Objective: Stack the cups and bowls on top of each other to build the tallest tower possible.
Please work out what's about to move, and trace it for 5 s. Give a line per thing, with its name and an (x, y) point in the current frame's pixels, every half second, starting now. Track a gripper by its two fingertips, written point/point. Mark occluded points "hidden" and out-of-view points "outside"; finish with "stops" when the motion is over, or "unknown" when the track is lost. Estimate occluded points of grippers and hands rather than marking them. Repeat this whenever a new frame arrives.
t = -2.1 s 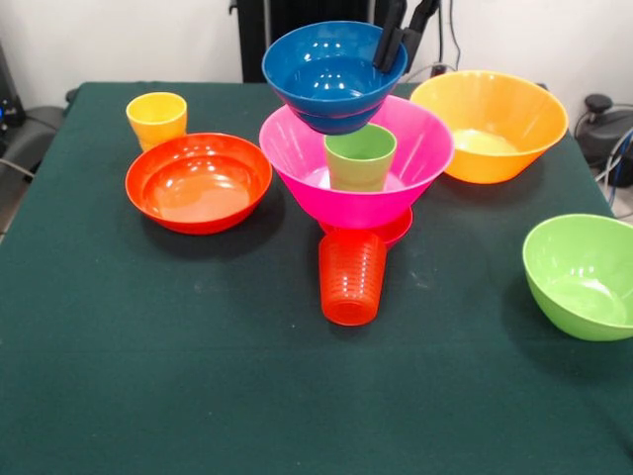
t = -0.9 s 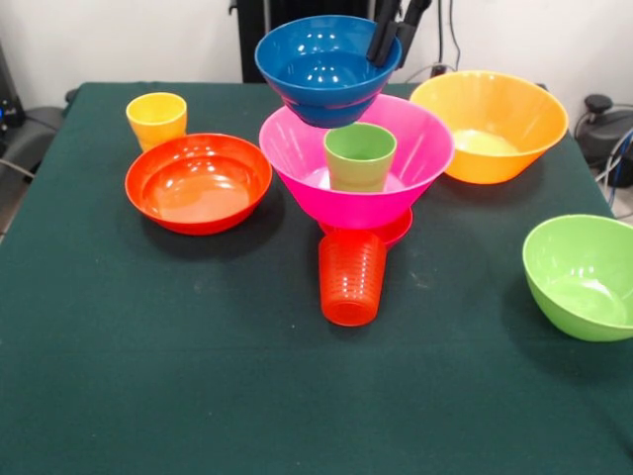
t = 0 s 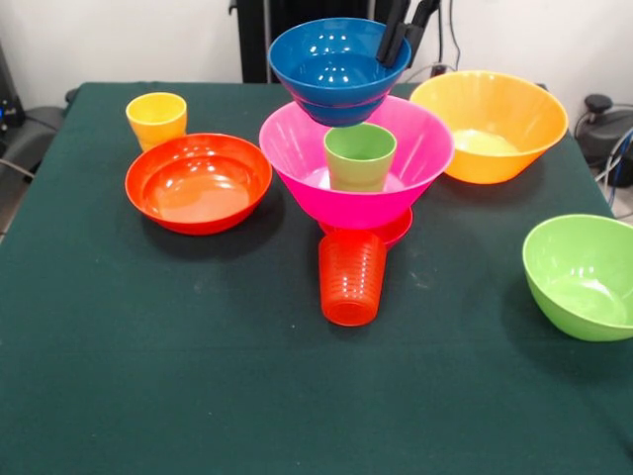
blue bowl: (339, 70) (343, 71) (340, 69) (337, 70) (347, 71) (355, 82) (361, 101) (361, 105) (360, 103) (352, 95) (346, 90)
robot gripper: (385, 65)/(405, 68) (389, 64)/(408, 68) (386, 63)/(405, 67) (383, 62)/(404, 67) (393, 63)/(413, 68) (402, 73)/(422, 78) (407, 91)/(426, 94) (406, 96)/(425, 99) (403, 94)/(422, 98) (396, 86)/(414, 91) (390, 82)/(408, 88)

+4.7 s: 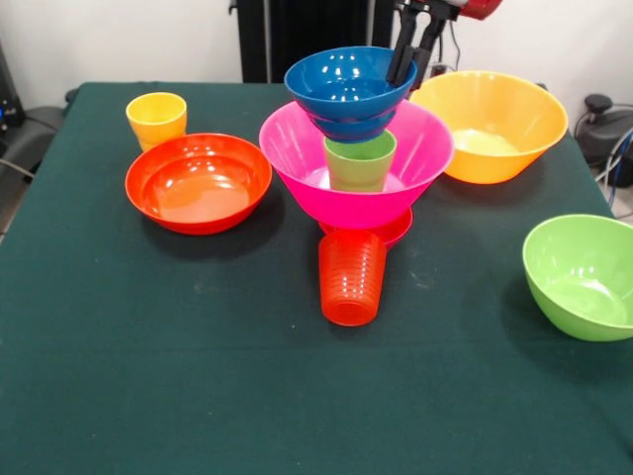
blue bowl: (350, 92) (344, 90) (349, 91) (352, 92) (355, 93) (363, 109) (392, 217) (448, 320) (507, 331) (503, 321) (513, 332)
green cup: (359, 161) (359, 161) (359, 161) (359, 161) (359, 161) (361, 162) (379, 165) (373, 208) (383, 212) stops
red ribbed cup: (351, 276) (351, 276) (351, 276) (351, 276) (351, 276) (350, 278) (344, 296) (336, 296) (302, 293) (279, 293) (268, 293)
robot gripper: (394, 84)/(411, 89) (389, 81)/(406, 87) (394, 82)/(411, 88) (396, 83)/(414, 88) (399, 84)/(417, 89) (400, 85)/(426, 92) (390, 85)/(446, 97) (384, 83)/(441, 95) (381, 90)/(438, 100) (379, 96)/(437, 106) (383, 96)/(441, 106)

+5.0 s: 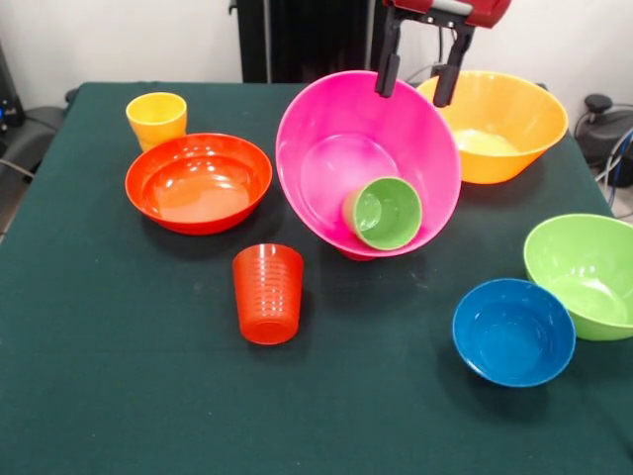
red ribbed cup: (268, 293) (273, 293) (284, 293) (302, 293) (312, 294) (312, 294) (306, 293) stops
robot gripper: (383, 96)/(441, 106) (409, 96)/(472, 104) (433, 102)/(499, 106) (468, 114)/(536, 111) (516, 116)/(582, 112) (552, 126)/(618, 118) (570, 150)/(631, 141) (565, 171)/(631, 163) (544, 195)/(615, 186) (498, 220)/(571, 210) (437, 244)/(508, 236)

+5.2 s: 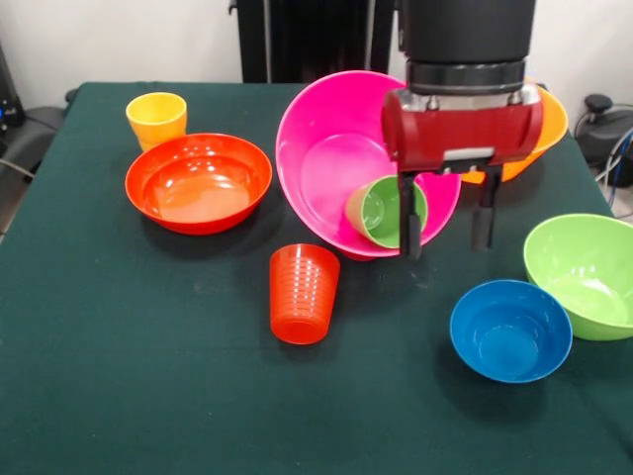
blue bowl: (511, 332) (511, 332) (511, 332) (511, 332) (511, 332) (511, 332) (511, 332) (511, 332) (511, 332) (499, 328) (481, 330)
robot gripper: (411, 258)/(482, 250) (394, 282)/(460, 275) (409, 316)/(472, 306) (421, 341)/(482, 329) (432, 347)/(490, 335) (447, 347)/(501, 333) (451, 348)/(504, 334) (446, 354)/(499, 340) (428, 356)/(481, 344) (411, 358)/(462, 347) (403, 356)/(452, 347)

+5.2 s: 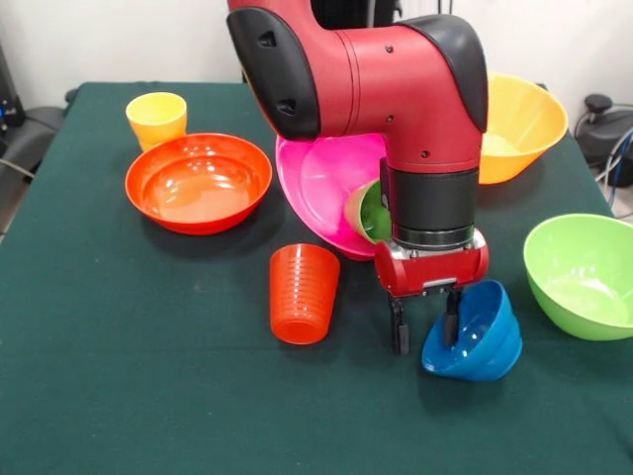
blue bowl: (474, 333) (479, 328) (477, 328) (477, 329) (479, 330) (492, 337) (498, 337) (500, 337) (500, 338) (531, 345) (591, 379)
robot gripper: (402, 354)/(450, 345) (408, 353)/(456, 344) (411, 353)/(460, 343) (422, 356)/(473, 341) (443, 362)/(496, 331) (458, 363)/(510, 327) (466, 361)/(518, 327) (469, 361)/(519, 327) (468, 363)/(518, 328) (482, 358)/(497, 351) (481, 359)/(497, 355)

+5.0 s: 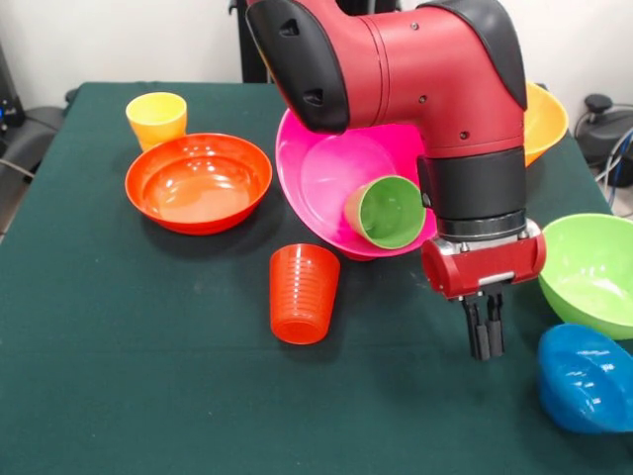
blue bowl: (591, 379) (573, 377) (573, 377) (573, 377) (573, 377) (573, 377) (567, 373) (552, 364) (580, 379) (587, 384) (587, 384)
robot gripper: (481, 359)/(497, 355) (485, 359)/(500, 355) (481, 357)/(512, 350) (476, 355)/(530, 341) (481, 348)/(536, 334) (500, 345)/(551, 330) (485, 346)/(531, 332) (472, 353)/(517, 340) (469, 341)/(519, 331) (475, 328)/(530, 318) (484, 330)/(541, 319)

